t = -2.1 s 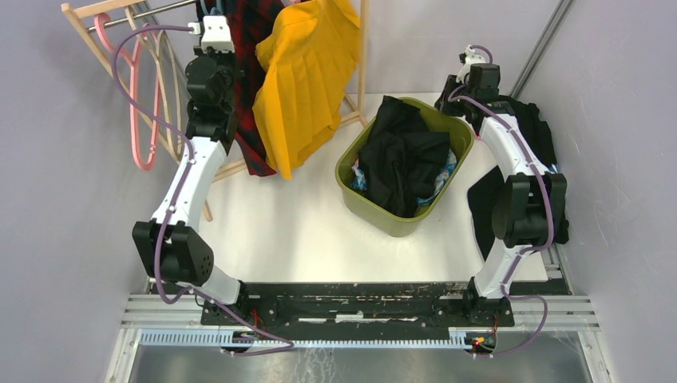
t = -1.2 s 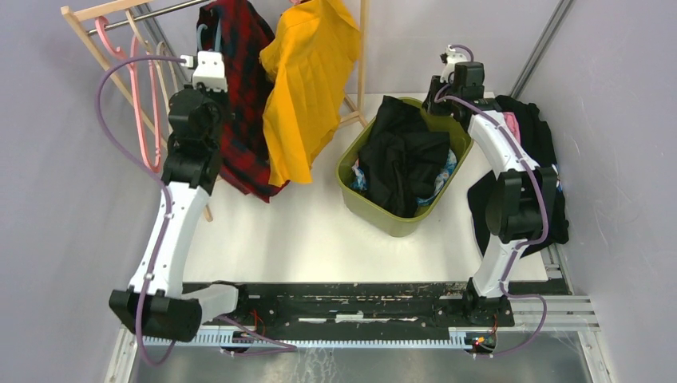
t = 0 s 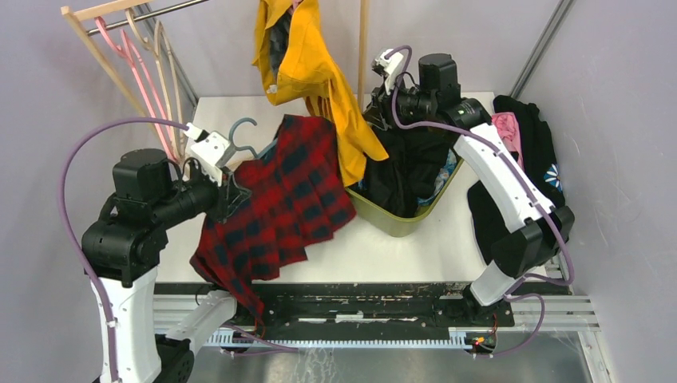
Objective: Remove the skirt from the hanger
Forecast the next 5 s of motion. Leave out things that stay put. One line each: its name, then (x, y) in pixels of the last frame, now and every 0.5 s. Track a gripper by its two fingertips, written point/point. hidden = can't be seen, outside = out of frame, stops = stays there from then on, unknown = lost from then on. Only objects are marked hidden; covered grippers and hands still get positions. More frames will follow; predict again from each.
red plaid skirt: (272, 204) (277, 212) (277, 214) (279, 210) (279, 210) (280, 208) (281, 207) (279, 209) (273, 221) (278, 215) (281, 210)
blue-grey hanger: (257, 153) (270, 154) (271, 157) (278, 148) (280, 144) (281, 149) (281, 149) (281, 146) (278, 144) (278, 141) (292, 130)
robot's left gripper: (248, 186)/(251, 188) (260, 191)/(263, 194) (261, 194)/(264, 196) (267, 185)/(269, 188) (270, 180)/(273, 182) (269, 186)/(272, 188) (271, 185)/(274, 188) (270, 181)/(273, 184) (267, 172)/(270, 174) (260, 161)/(263, 164) (266, 133)/(280, 143)
robot's right gripper: (361, 116)/(366, 109) (352, 123)/(355, 114) (315, 153)/(316, 143) (301, 173)/(300, 163) (307, 179)/(307, 179) (335, 163)/(341, 127) (320, 155)/(326, 121) (301, 151)/(309, 123) (308, 170)/(309, 167) (312, 156)/(313, 151) (330, 143)/(331, 138)

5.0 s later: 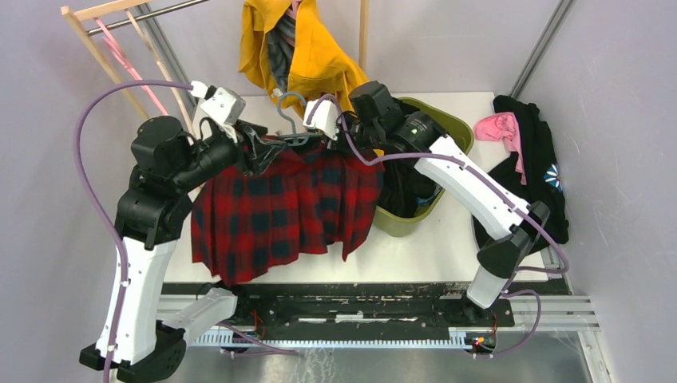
red plaid skirt: (281, 210) (312, 203) (328, 217) (332, 220) (331, 216) (320, 210) (313, 217) (314, 216) (316, 215) (318, 213) (322, 210)
blue-grey hanger: (293, 129) (310, 137) (323, 146) (326, 148) (322, 146) (314, 147) (310, 154) (310, 152) (311, 150) (313, 146) (315, 144)
robot's left gripper: (269, 129)/(284, 141) (288, 124)/(301, 137) (307, 127)/(315, 136) (310, 130)/(317, 138) (289, 112)/(298, 122) (286, 128)/(292, 134) (294, 121)/(300, 128) (305, 147)/(308, 155) (305, 161)/(308, 169) (314, 154)/(317, 162) (327, 151)/(329, 156)
robot's right gripper: (335, 144)/(336, 139) (352, 154)/(353, 149) (362, 161)/(362, 157) (364, 161)/(364, 156) (366, 146)/(367, 141) (349, 145)/(349, 140) (343, 153)/(343, 148) (342, 153)/(342, 148) (342, 148)/(342, 143) (346, 148)/(346, 143) (351, 145)/(351, 141)

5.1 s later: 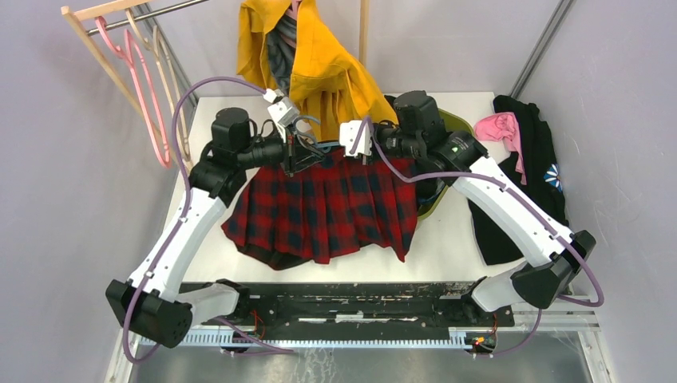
red plaid skirt: (323, 210) (324, 210) (322, 208) (318, 186) (316, 156) (324, 167) (328, 173) (330, 180) (334, 189) stops
blue-grey hanger: (315, 143) (311, 145) (310, 142) (306, 121) (303, 92) (310, 104) (319, 110) (322, 115) (322, 126) stops
yellow pleated skirt: (311, 71) (309, 71) (308, 70) (306, 65) (305, 58) (305, 60) (309, 61) stops
robot's left gripper: (323, 154)/(323, 154) (297, 162)/(297, 162) (300, 168)/(300, 168) (314, 192)/(314, 192) (312, 193)/(312, 193) (291, 122)/(301, 133) (309, 117)/(318, 128) (312, 117)/(319, 130) (323, 130)/(328, 143) (307, 132)/(317, 151) (305, 119)/(317, 138)
robot's right gripper: (351, 146)/(352, 141) (349, 141)/(350, 136) (347, 139)/(347, 135) (345, 125)/(345, 121) (343, 92)/(345, 87) (346, 110)/(347, 106) (356, 119)/(357, 114) (357, 127)/(358, 122) (356, 132)/(357, 127) stops

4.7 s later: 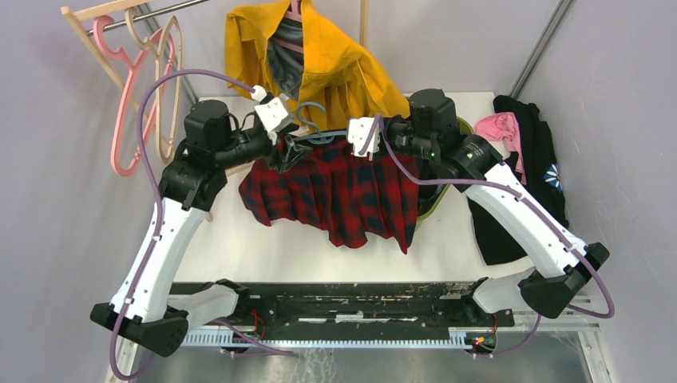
red plaid skirt: (335, 190) (334, 190) (333, 189) (332, 188) (330, 184) (322, 183) (323, 186) (327, 190) (325, 188) (314, 177) (315, 176)
blue-grey hanger: (318, 131) (319, 130) (317, 129) (316, 129) (318, 121) (317, 119) (316, 122) (316, 128) (315, 126) (312, 108) (312, 106)
robot's left gripper: (300, 127)/(312, 147) (311, 117)/(322, 137) (328, 138)/(333, 153) (325, 135)/(331, 148) (323, 118)/(331, 130) (323, 117)/(331, 130) (302, 107)/(321, 130) (317, 117)/(330, 137) (330, 135)/(336, 148) (313, 103)/(324, 116) (317, 100)/(327, 110)
robot's right gripper: (356, 133)/(357, 128) (356, 132)/(357, 127) (351, 131)/(352, 126) (349, 129)/(349, 124) (351, 121)/(351, 116) (350, 119)/(350, 115) (349, 123)/(349, 118) (353, 127)/(353, 122) (353, 129)/(353, 125) (347, 107)/(347, 102) (347, 104)/(347, 99)

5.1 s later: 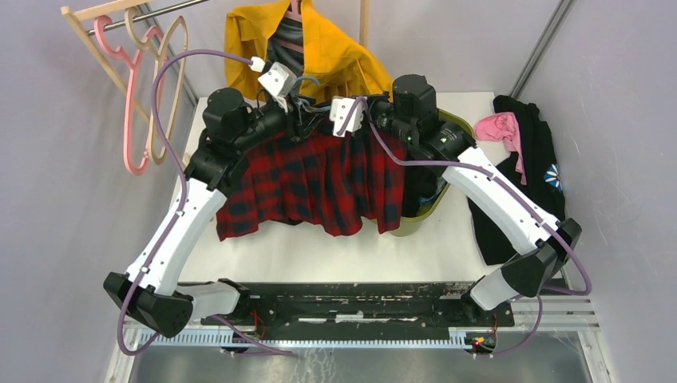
red plaid skirt: (315, 176) (323, 181) (331, 187) (335, 185) (337, 184) (338, 184) (340, 185) (341, 185) (341, 183) (332, 176) (330, 165)
blue-grey hanger: (312, 106) (314, 117) (314, 124) (319, 118) (323, 114) (325, 113) (328, 113) (330, 113) (331, 110) (322, 101) (322, 95)
robot's left gripper: (318, 100)/(328, 110) (338, 121)/(342, 128) (305, 136)/(318, 158) (290, 92)/(310, 119) (312, 103)/(321, 130) (319, 96)/(325, 118) (335, 116)/(338, 128) (343, 122)/(349, 132) (336, 116)/(344, 127) (326, 111)/(335, 121) (332, 103)/(340, 110)
robot's right gripper: (347, 103)/(347, 99) (352, 116)/(353, 112) (360, 114)/(360, 110) (366, 111)/(366, 107) (367, 110)/(367, 106) (369, 111)/(370, 106) (369, 111)/(370, 107) (374, 113)/(375, 109) (374, 108)/(375, 104) (354, 92)/(355, 88) (351, 80)/(352, 76)

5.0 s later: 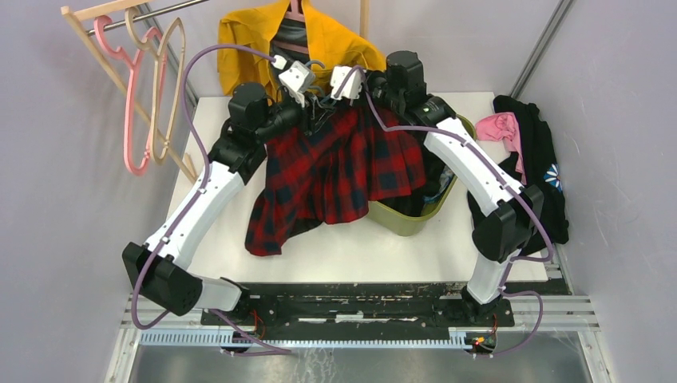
red plaid skirt: (330, 165) (332, 161) (350, 159) (363, 162) (358, 161) (352, 155) (342, 163) (343, 159) (347, 154) (343, 149) (335, 148)
blue-grey hanger: (322, 95) (326, 94) (344, 101) (364, 113) (363, 110) (349, 100) (337, 101) (337, 99) (327, 111) (323, 103) (323, 87)
robot's left gripper: (331, 103)/(339, 111) (336, 100)/(344, 107) (353, 108)/(359, 113) (371, 121)/(375, 126) (372, 118)/(376, 123) (354, 105)/(359, 109) (331, 114)/(337, 118) (325, 113)/(330, 117) (312, 138)/(317, 141) (304, 117)/(310, 121) (303, 101)/(308, 104)
robot's right gripper: (351, 81)/(352, 76) (351, 78)/(353, 71) (364, 87)/(375, 68) (377, 110)/(394, 83) (387, 102)/(387, 102) (386, 72)/(386, 72) (367, 75)/(367, 75) (368, 78)/(368, 78) (387, 52)/(387, 52) stops

